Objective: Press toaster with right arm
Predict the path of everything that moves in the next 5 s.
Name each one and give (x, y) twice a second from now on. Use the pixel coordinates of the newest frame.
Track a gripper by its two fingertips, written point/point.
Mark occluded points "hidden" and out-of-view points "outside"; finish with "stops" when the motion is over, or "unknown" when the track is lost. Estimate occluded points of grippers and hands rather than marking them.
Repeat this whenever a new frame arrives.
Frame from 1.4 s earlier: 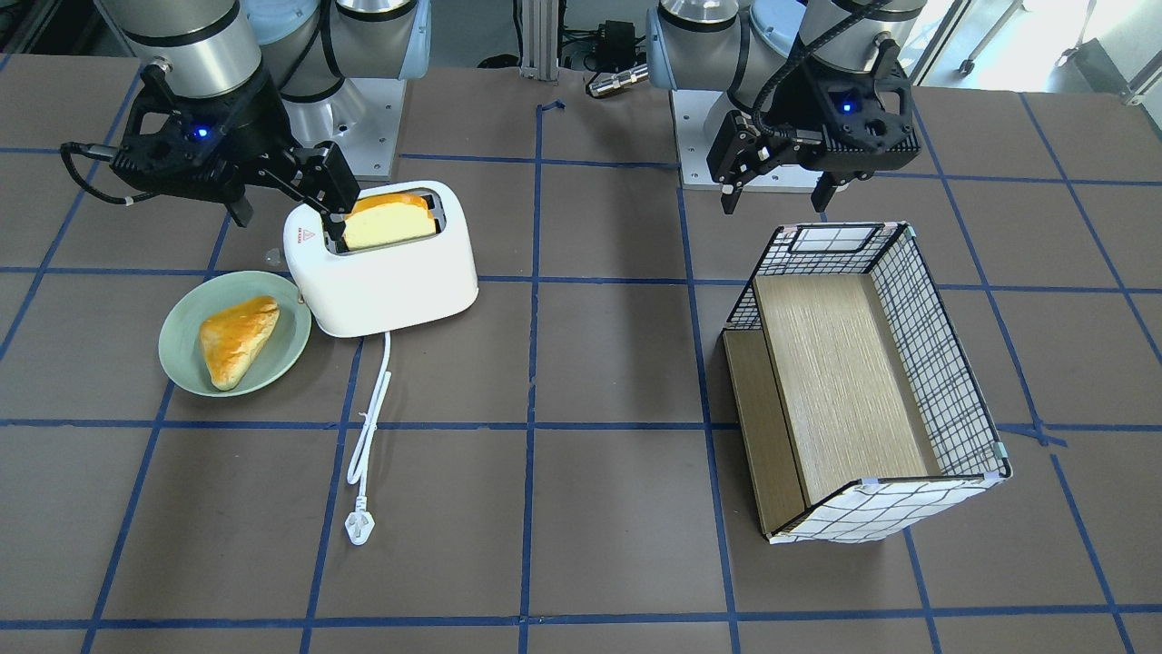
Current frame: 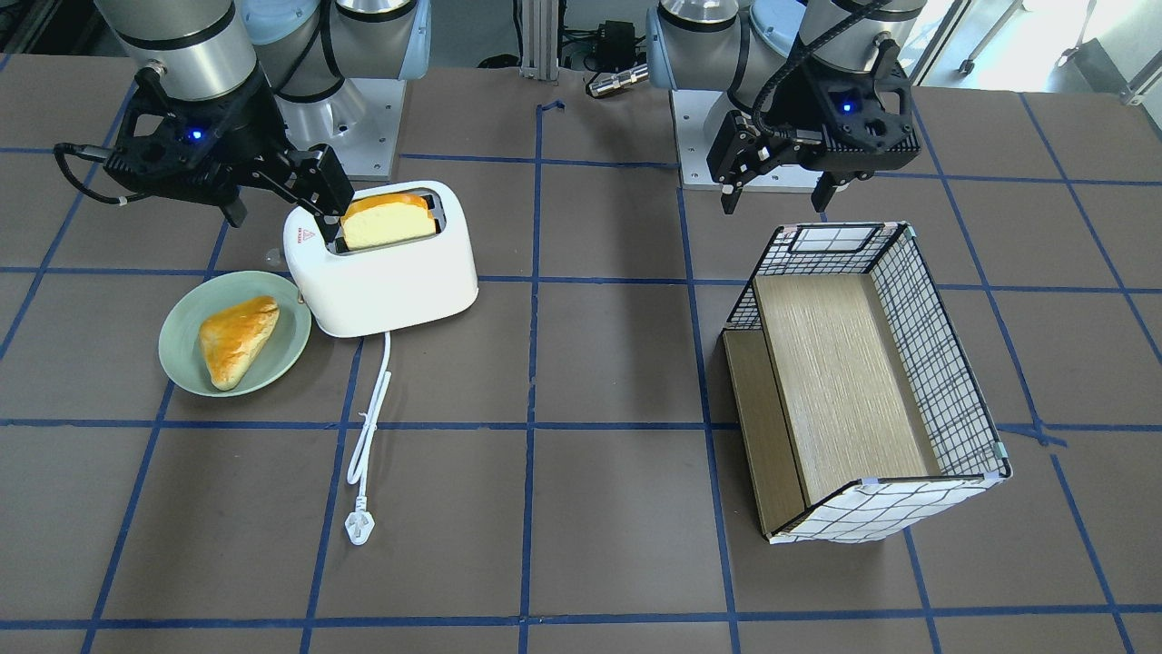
robot's right gripper: (334, 240)/(248, 225) (334, 240)/(248, 225) (332, 240)/(246, 225) (308, 243)/(242, 233) (242, 243)/(241, 243) (221, 252)/(220, 252) (242, 259)/(242, 259) (255, 265)/(255, 265) (265, 263)/(265, 263) stops

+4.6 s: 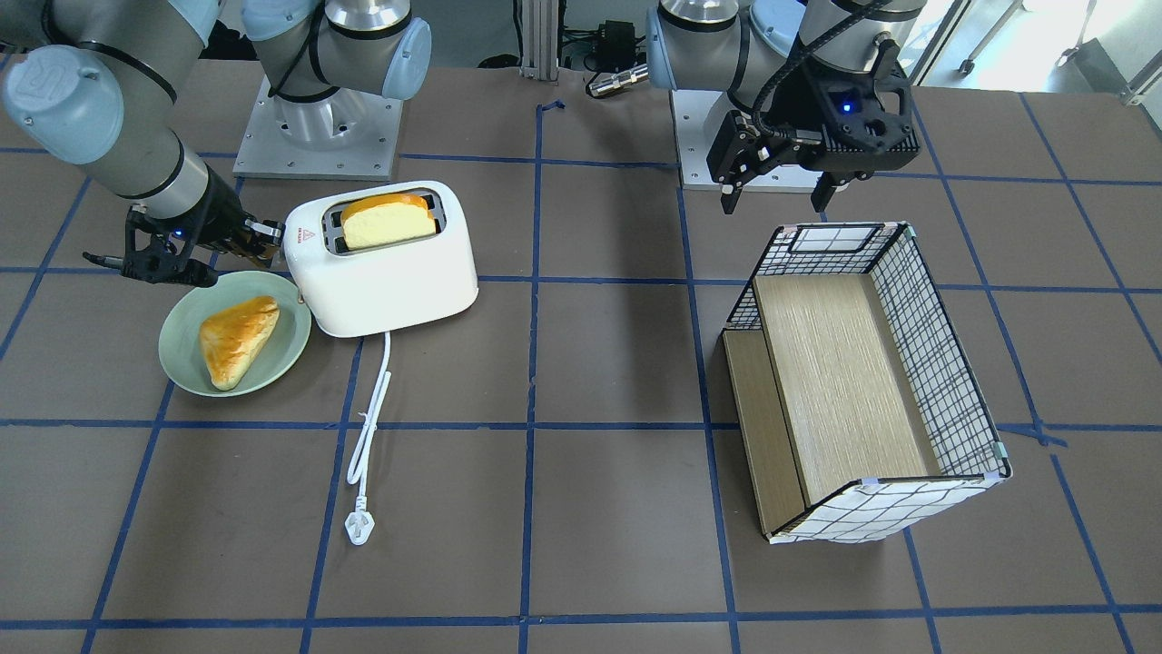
robot's right gripper: (268, 264)/(268, 264) (268, 265)/(268, 265) (269, 273)/(269, 273) (276, 277)/(276, 277) (282, 281)/(282, 281) (264, 286)/(263, 286) (256, 282)/(207, 277) (217, 267)/(136, 257) (258, 262)/(175, 250) (302, 254)/(219, 242) (312, 226)/(226, 214)

